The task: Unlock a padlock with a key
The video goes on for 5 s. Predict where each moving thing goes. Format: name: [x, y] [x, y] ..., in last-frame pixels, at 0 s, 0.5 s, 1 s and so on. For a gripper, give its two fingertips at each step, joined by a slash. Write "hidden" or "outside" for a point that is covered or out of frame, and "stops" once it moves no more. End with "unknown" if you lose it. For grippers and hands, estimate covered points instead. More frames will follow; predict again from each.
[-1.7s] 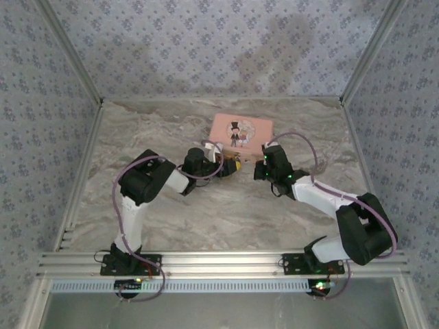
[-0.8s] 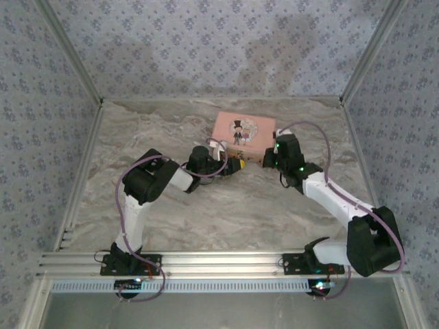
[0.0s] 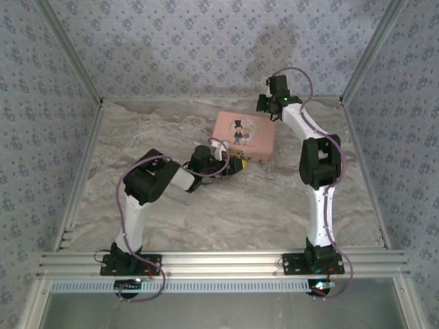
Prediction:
robot's left gripper: [242, 161]/[247, 160] [243, 161]/[248, 161] [244, 159]/[249, 159] [240, 158]/[246, 157] [239, 157]/[242, 157] [239, 157]/[240, 157] [236, 159]/[237, 159] [234, 162]/[235, 161] [240, 161]/[241, 160] [244, 157]/[245, 156] [245, 156]/[245, 155]
robot's right gripper: [263, 101]/[264, 101] [256, 110]/[257, 110] [256, 110]/[256, 110] [254, 112]/[255, 112] [253, 113]/[254, 113] [253, 113]/[253, 113] [254, 116]/[255, 116] [260, 117]/[261, 117] [263, 151]/[263, 151] [263, 174]/[263, 174] [260, 172]/[260, 172]

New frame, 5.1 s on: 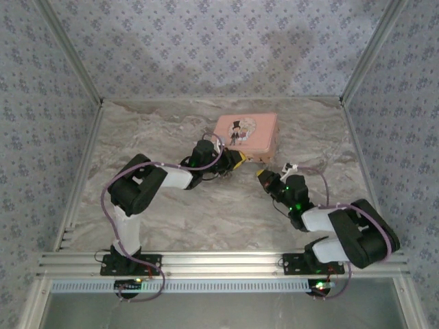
robot's right gripper: [258, 171]/[258, 172] [252, 166]/[252, 166] [252, 165]/[252, 165] [251, 164]/[252, 164] [251, 162]/[251, 163] [251, 161]/[250, 162] [249, 159]/[249, 159] [246, 157]/[246, 157] [245, 159]/[245, 160] [247, 171]/[249, 176] [250, 171]/[252, 176]

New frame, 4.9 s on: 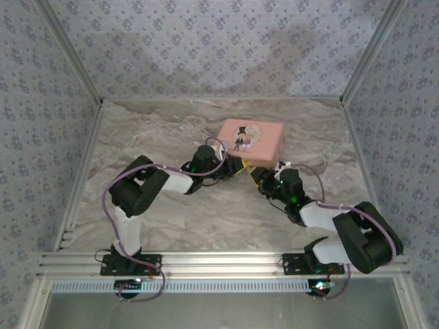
robot's left gripper: [247, 163]/[247, 162] [248, 164]/[249, 163] [249, 163]/[250, 162] [248, 164]/[249, 163] [249, 163]/[250, 162] [247, 161]/[248, 160] [247, 160]/[248, 159] [247, 160]/[248, 159] [246, 160]/[247, 159] [244, 165]/[245, 164] [240, 173]/[245, 169]
robot's right gripper: [250, 170]/[252, 174] [251, 172]/[252, 174] [251, 171]/[251, 171] [251, 177]/[253, 180] [253, 175]/[259, 176] [247, 171]/[257, 170] [243, 169]/[252, 166] [242, 169]/[251, 165] [244, 168]/[244, 167] [242, 173]/[242, 173] [244, 178]/[244, 178]

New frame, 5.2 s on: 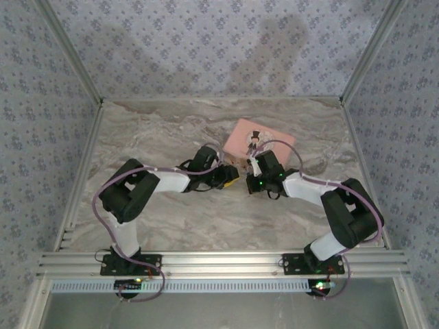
robot's left gripper: [235, 177]/[240, 173] [220, 163]/[226, 158] [219, 145]/[226, 140] [220, 143]/[228, 139] [223, 142]/[229, 138] [224, 142]/[230, 139] [208, 153]/[216, 149] [183, 155]/[197, 148] [159, 172]/[177, 160] [158, 184]/[175, 171] [158, 188]/[175, 175]
robot's right gripper: [248, 181]/[248, 181] [254, 182]/[255, 182] [253, 180]/[254, 180] [254, 181]/[254, 180] [253, 182]/[254, 181] [245, 176]/[246, 176] [241, 173]/[241, 172] [224, 184]/[224, 183] [207, 203]/[207, 202] [199, 206]/[201, 202] [205, 192]/[212, 184]

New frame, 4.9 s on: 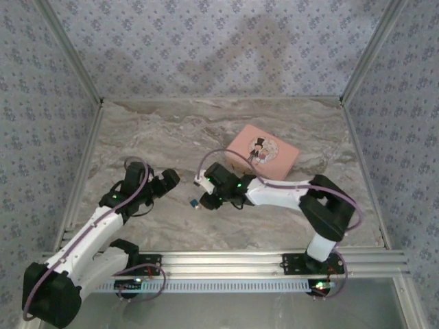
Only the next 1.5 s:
robot's left gripper: [158, 188]/[175, 174] [159, 176]/[178, 165] [129, 158]/[154, 152] [119, 162]/[142, 157]
robot's right gripper: [201, 199]/[207, 192] [238, 168]/[261, 158] [305, 158]/[331, 165] [306, 157]/[330, 163]

